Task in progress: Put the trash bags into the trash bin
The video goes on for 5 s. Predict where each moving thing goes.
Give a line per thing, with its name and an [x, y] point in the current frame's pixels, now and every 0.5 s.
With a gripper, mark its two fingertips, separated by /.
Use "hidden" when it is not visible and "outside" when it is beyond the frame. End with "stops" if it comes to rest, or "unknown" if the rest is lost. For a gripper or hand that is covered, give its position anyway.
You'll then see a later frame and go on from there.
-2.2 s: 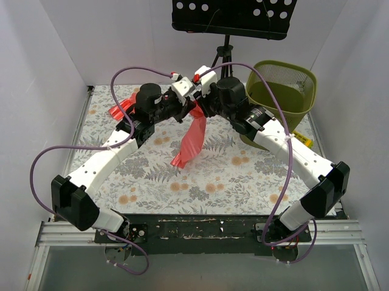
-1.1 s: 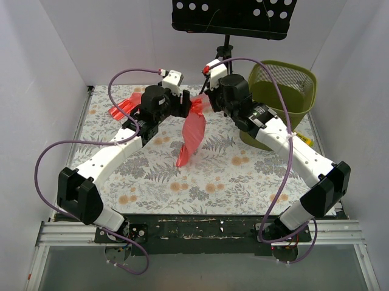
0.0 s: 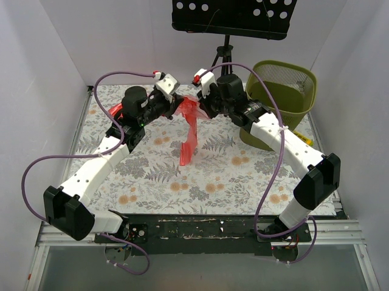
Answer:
red plastic trash bag: [190, 126] [191, 129] [189, 120] [187, 122] [184, 123] [188, 117] [193, 116] [195, 116] [193, 126] [192, 136] [192, 130]
robot's left gripper: [182, 97]/[184, 98] [176, 97]/[192, 105] [170, 104]/[172, 105] [174, 102]/[175, 103] [173, 103]/[175, 104] [164, 114]/[165, 115] [166, 109]/[179, 121] [186, 114]/[187, 115] [187, 115]/[187, 116] [187, 125]/[187, 127] [183, 127]/[183, 128]
robot's right gripper: [201, 106]/[201, 106] [198, 102]/[198, 102] [208, 94]/[208, 94] [199, 102]/[208, 94] [190, 104]/[190, 104] [205, 93]/[205, 93] [209, 98]/[209, 98] [204, 102]/[207, 99] [197, 107]/[204, 99] [186, 114]/[190, 103] [184, 117]/[184, 117]

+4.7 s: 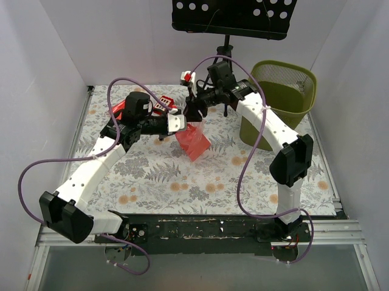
red plastic trash bag: [193, 139] [191, 121] [191, 116] [193, 121] [189, 119] [187, 116] [187, 111] [183, 107] [185, 120] [180, 126] [177, 126]
robot's left gripper: [186, 128]/[186, 129] [172, 129]/[172, 130] [154, 119]/[165, 127] [171, 103]/[183, 120] [186, 109]/[187, 111] [181, 87]/[182, 88] [163, 81]/[165, 82] [147, 90]/[148, 90] [146, 91]/[148, 92] [150, 90]/[151, 90] [149, 91]/[151, 92]
robot's right gripper: [182, 120]/[183, 113] [197, 101]/[197, 101] [214, 83]/[214, 83] [204, 90]/[204, 90] [199, 93]/[199, 93] [193, 95]/[203, 87] [193, 90]/[203, 83] [209, 93]/[218, 85] [209, 116]/[215, 104] [174, 139]/[174, 125] [166, 126]/[169, 112]

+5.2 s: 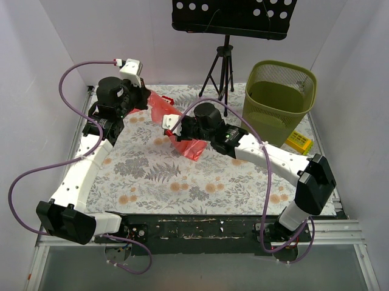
red plastic trash bag: [177, 126] [175, 124] [178, 128] [165, 129] [164, 125] [163, 122] [175, 114] [203, 102] [210, 98] [205, 99] [199, 101]
robot's left gripper: [148, 90]/[150, 91] [141, 93]/[143, 93] [139, 88]/[141, 89] [146, 85]/[148, 86] [151, 82]/[152, 83] [148, 79]/[150, 80] [140, 79]/[156, 88] [136, 105]/[155, 118] [181, 123]/[193, 138] [198, 114]/[201, 118] [170, 113]/[172, 115]
robot's right gripper: [170, 126]/[170, 126] [201, 142]/[201, 142] [223, 165]/[223, 165] [228, 152]/[227, 138] [180, 116]/[187, 101] [170, 111]/[177, 98] [182, 98]/[182, 98] [204, 77]/[204, 77] [201, 67]/[201, 67] [202, 66]/[202, 66] [217, 66]/[217, 66]

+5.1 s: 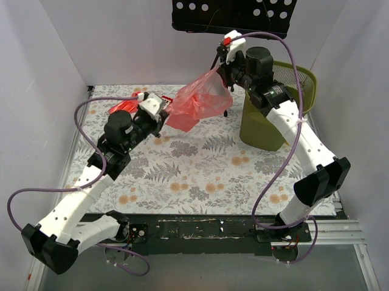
red plastic trash bag: [198, 101] [186, 118] [152, 92] [177, 141] [178, 134] [174, 117] [174, 105] [168, 87] [140, 61] [191, 167] [184, 138]
robot's left gripper: [167, 110]/[168, 111] [151, 118]/[152, 118] [120, 62]/[122, 62] [157, 156]/[158, 157] [160, 149]/[161, 150] [116, 57]/[118, 58] [153, 144]/[154, 145] [128, 93]/[129, 93] [123, 79]/[125, 80] [166, 157]/[166, 158] [143, 128]/[163, 136]
robot's right gripper: [217, 69]/[217, 69] [201, 96]/[201, 96] [170, 66]/[170, 66] [182, 129]/[182, 129] [196, 128]/[196, 128] [173, 41]/[173, 41] [197, 146]/[197, 146] [168, 66]/[168, 66] [179, 64]/[179, 64] [201, 156]/[201, 156] [190, 92]/[190, 92]

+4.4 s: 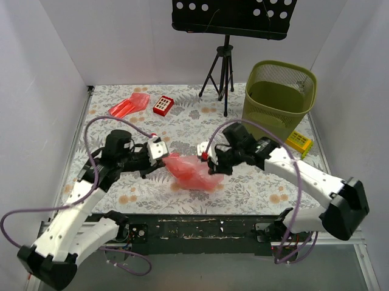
red plastic trash bag: [192, 173] [186, 144] [179, 116] [174, 97] [183, 98] [181, 99] [179, 107] [176, 118] [173, 126] [165, 103] [146, 33]
robot's left gripper: [166, 164]/[166, 165] [145, 127]/[164, 137] [158, 145]/[172, 149] [163, 116]/[175, 118] [159, 107]/[168, 106] [171, 105]/[174, 106] [160, 114]/[161, 115] [152, 126]/[153, 127] [138, 133]/[140, 133] [136, 95]/[137, 95] [116, 41]/[119, 43]
robot's right gripper: [209, 173]/[209, 173] [190, 101]/[190, 101] [183, 69]/[183, 69] [181, 69]/[181, 69] [183, 71]/[183, 71] [185, 70]/[185, 70] [201, 67]/[201, 67] [207, 89]/[207, 89] [203, 112]/[203, 112] [176, 91]/[176, 91] [189, 46]/[189, 46]

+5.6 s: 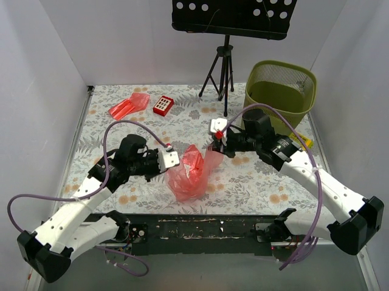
red plastic trash bag: [191, 173] [178, 137] [166, 100] [162, 87] [187, 164] [170, 128] [128, 55] [153, 96] [177, 137] [172, 130] [157, 107]
robot's left gripper: [167, 168]/[167, 169] [132, 167]/[133, 168] [96, 38]/[99, 38] [152, 181]/[152, 183] [155, 173]/[155, 174] [130, 142]/[131, 143] [77, 8]/[79, 8] [156, 186]/[156, 188] [152, 161]/[153, 163] [135, 83]/[137, 84] [125, 68]/[127, 69]
robot's right gripper: [208, 147]/[208, 147] [197, 106]/[197, 106] [170, 19]/[170, 19] [209, 164]/[209, 164] [213, 152]/[213, 152] [184, 90]/[184, 90] [163, 10]/[163, 10] [222, 185]/[222, 185] [214, 138]/[214, 138] [218, 110]/[228, 94] [241, 92]/[254, 79]

